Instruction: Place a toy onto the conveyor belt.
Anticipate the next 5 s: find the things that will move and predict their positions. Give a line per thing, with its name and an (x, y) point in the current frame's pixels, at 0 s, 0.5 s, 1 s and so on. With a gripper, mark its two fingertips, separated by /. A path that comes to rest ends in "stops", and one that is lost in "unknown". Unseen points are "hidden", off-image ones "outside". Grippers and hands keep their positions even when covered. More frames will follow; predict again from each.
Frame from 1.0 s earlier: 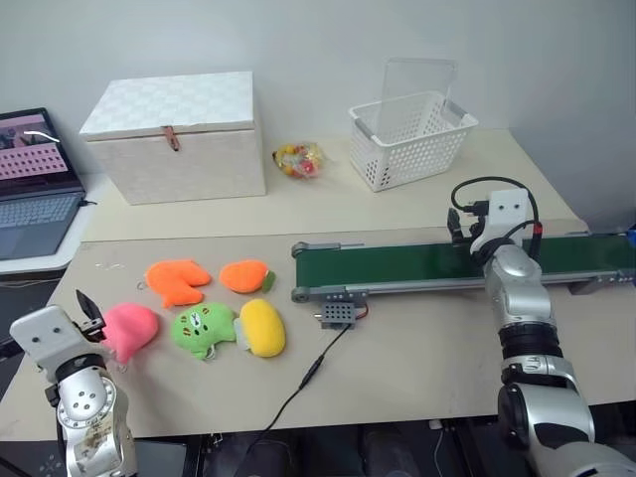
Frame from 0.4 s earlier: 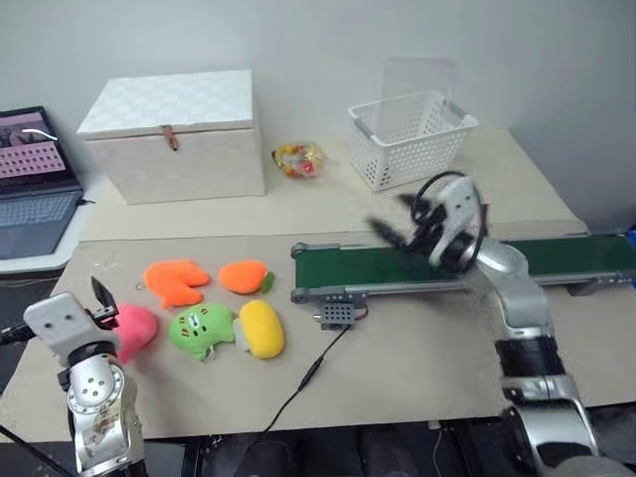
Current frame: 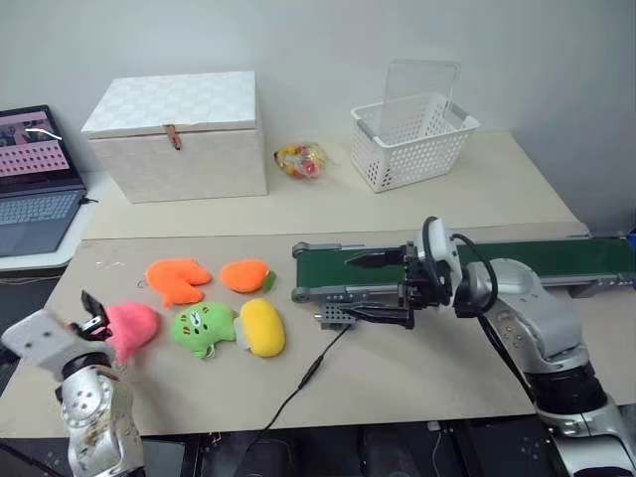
pink plush toy: (129, 330) (134, 327) (146, 313) (138, 324) (137, 325) (135, 329) (134, 329) (123, 324) (110, 318) (105, 283) (212, 276)
left gripper: (82, 291)/(61, 318) (135, 336)/(132, 350) (166, 308)/(161, 326) (170, 320)/(165, 335) (168, 325)/(164, 337) (176, 314)/(167, 334) (141, 329)/(138, 346) (126, 324)/(125, 340) (114, 318)/(114, 332) (114, 284)/(110, 299) (209, 269)/(204, 288)
right gripper: (339, 309)/(345, 262) (334, 309)/(342, 265) (333, 299)/(348, 259) (338, 294)/(352, 258) (339, 293)/(353, 258) (339, 292)/(354, 258) (341, 288)/(355, 254) (341, 288)/(355, 254) (341, 287)/(355, 254) (342, 287)/(357, 254) (345, 285)/(362, 254)

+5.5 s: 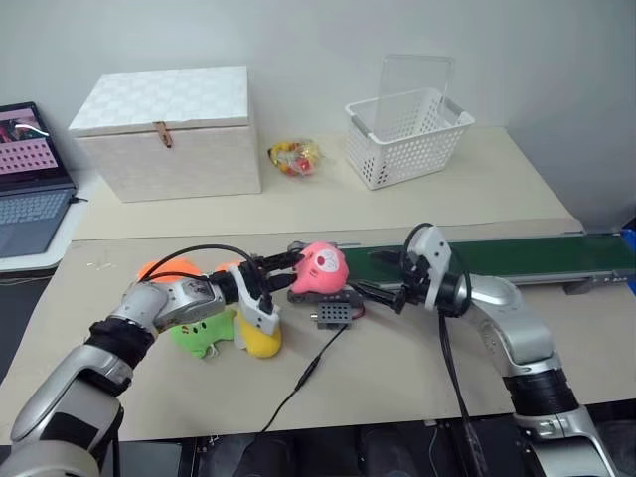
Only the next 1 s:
pink plush toy: (319, 268) (368, 265) (421, 259)
left gripper: (304, 255)/(297, 277) (276, 245)/(275, 280) (248, 260)/(268, 293)
right gripper: (349, 284)/(368, 254) (379, 297)/(395, 262) (377, 333)/(385, 287)

